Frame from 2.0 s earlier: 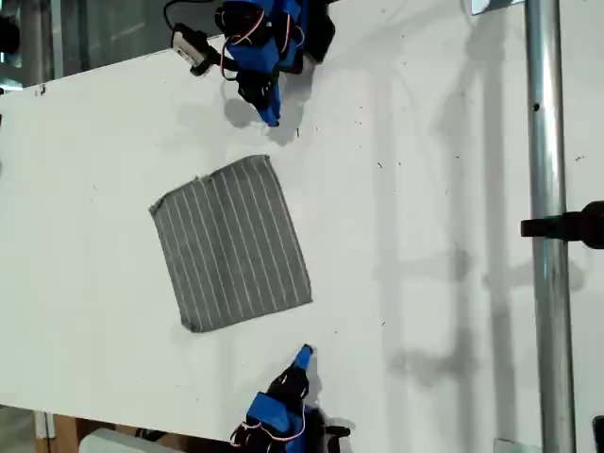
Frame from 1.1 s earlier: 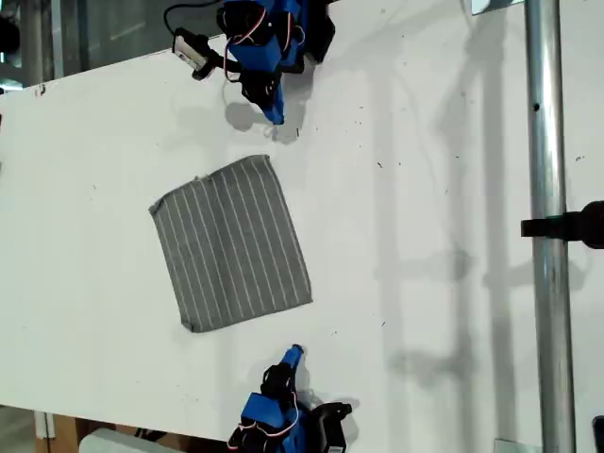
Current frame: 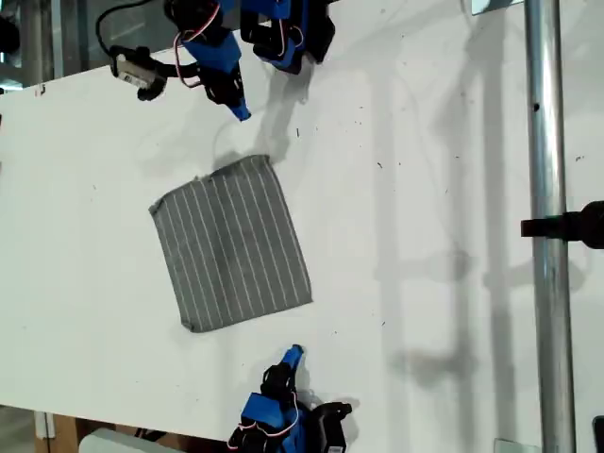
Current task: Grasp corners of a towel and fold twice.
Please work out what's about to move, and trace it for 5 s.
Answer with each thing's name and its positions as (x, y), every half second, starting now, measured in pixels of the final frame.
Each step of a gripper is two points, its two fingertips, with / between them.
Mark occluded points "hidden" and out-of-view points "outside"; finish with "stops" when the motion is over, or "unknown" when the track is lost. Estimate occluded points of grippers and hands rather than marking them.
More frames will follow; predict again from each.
gray striped towel: (231, 243) (231, 243) (231, 243) (231, 241) (231, 237) (231, 237) (231, 237) (229, 237) (226, 238) (237, 234) (247, 230)
robot's left gripper: (299, 349)/(299, 348) (299, 348)/(299, 348) (299, 348)/(299, 348) (299, 349)/(299, 348) (279, 349)/(279, 349) (256, 304)/(256, 304) (262, 286)/(279, 268) (283, 280)/(299, 262) (287, 281)/(288, 280) (288, 285)/(288, 285) (327, 299)/(328, 299)
robot's right gripper: (244, 118)/(244, 118) (224, 143)/(207, 118) (246, 160)/(229, 138) (247, 161)/(240, 152) (244, 164)/(244, 163) (245, 164)/(245, 164) (245, 164)/(245, 164) (245, 164)/(245, 164) (245, 165)/(245, 165) (248, 155)/(248, 155) (281, 147)/(281, 146)

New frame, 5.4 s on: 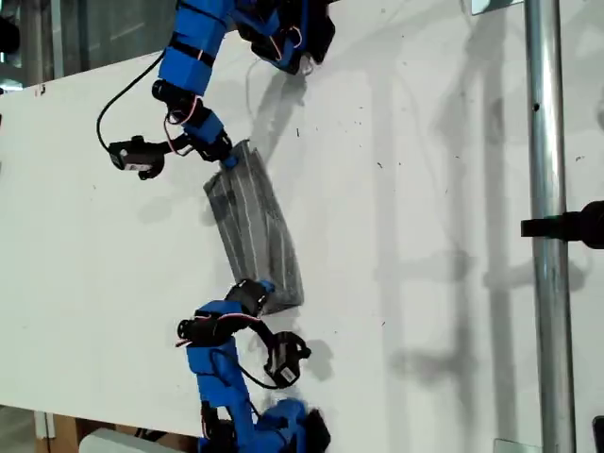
gray striped towel: (255, 227) (238, 238) (232, 241) (234, 239) (238, 240) (242, 237) (246, 219) (250, 201) (260, 174) (269, 175) (269, 182)
robot's left gripper: (270, 292)/(270, 291) (219, 305)/(220, 305) (247, 301)/(247, 301) (253, 308)/(256, 300) (260, 354)/(262, 342) (296, 348)/(296, 348) (301, 347)/(301, 347) (303, 348)/(303, 348) (306, 348)/(306, 347) stops
robot's right gripper: (231, 161)/(231, 161) (177, 186)/(177, 186) (214, 177)/(214, 176) (218, 169)/(211, 154) (190, 125)/(189, 96) (199, 133)/(198, 103) (217, 182)/(211, 157) (221, 185)/(221, 184) (233, 106)/(233, 105) (242, 157)/(242, 156) (247, 189)/(245, 166)

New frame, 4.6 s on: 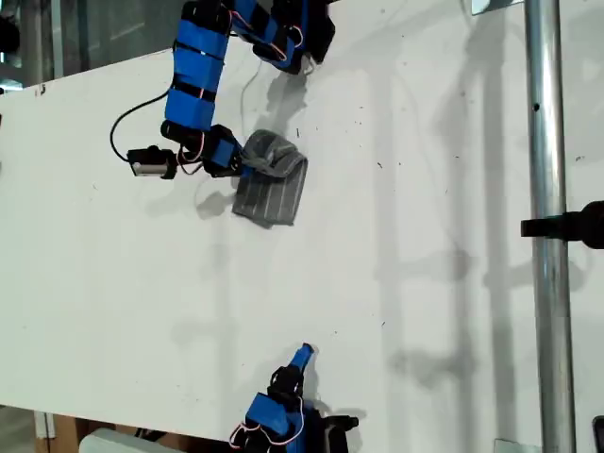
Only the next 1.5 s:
robot's right gripper: (247, 168)/(247, 167) (235, 191)/(233, 164) (241, 129)/(242, 129) (272, 120)/(274, 116)

